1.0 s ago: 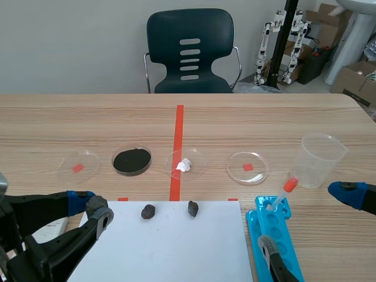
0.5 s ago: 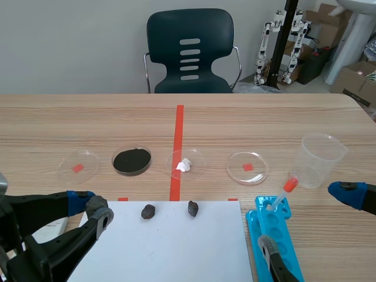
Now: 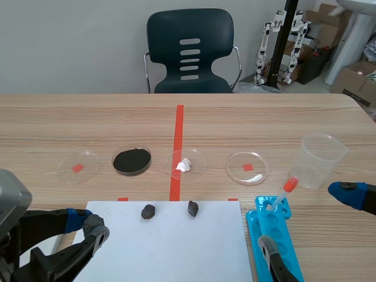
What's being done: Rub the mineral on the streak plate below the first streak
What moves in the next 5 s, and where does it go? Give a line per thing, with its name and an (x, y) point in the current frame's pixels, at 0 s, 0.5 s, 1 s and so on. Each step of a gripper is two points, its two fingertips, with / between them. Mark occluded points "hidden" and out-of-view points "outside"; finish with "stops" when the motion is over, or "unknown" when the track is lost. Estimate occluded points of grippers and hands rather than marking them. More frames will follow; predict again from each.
dark gray mineral: (93, 224) (53, 281) hidden hidden hidden hidden hidden hidden hidden hidden hidden
robot's left gripper: (94, 223)/(103, 232) (45, 281)/outside outside/(5, 279) (1, 254)/(14, 254) (1, 258)/(12, 258) (15, 265)/(26, 265) (19, 266)/(30, 266) (18, 260)/(29, 259) (27, 260)/(37, 260) outside/(8, 265) (25, 263)/(35, 262)

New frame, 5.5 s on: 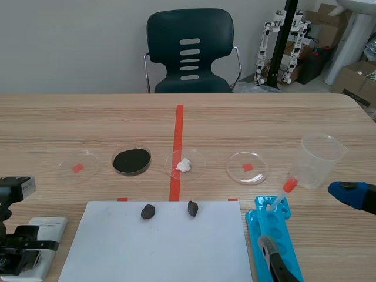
dark gray mineral: hidden hidden hidden hidden hidden hidden hidden hidden (62, 194) (68, 215) (68, 214)
robot's left gripper: (9, 264)/(21, 264) (0, 264)/(12, 264) (31, 265)/(41, 264) outside/(1, 265) outside/(8, 268) (37, 268)/(46, 268) (47, 210)/(55, 210) (52, 177)/(62, 179) (67, 200)/(76, 207) (69, 212)/(78, 221) (69, 212)/(78, 221)

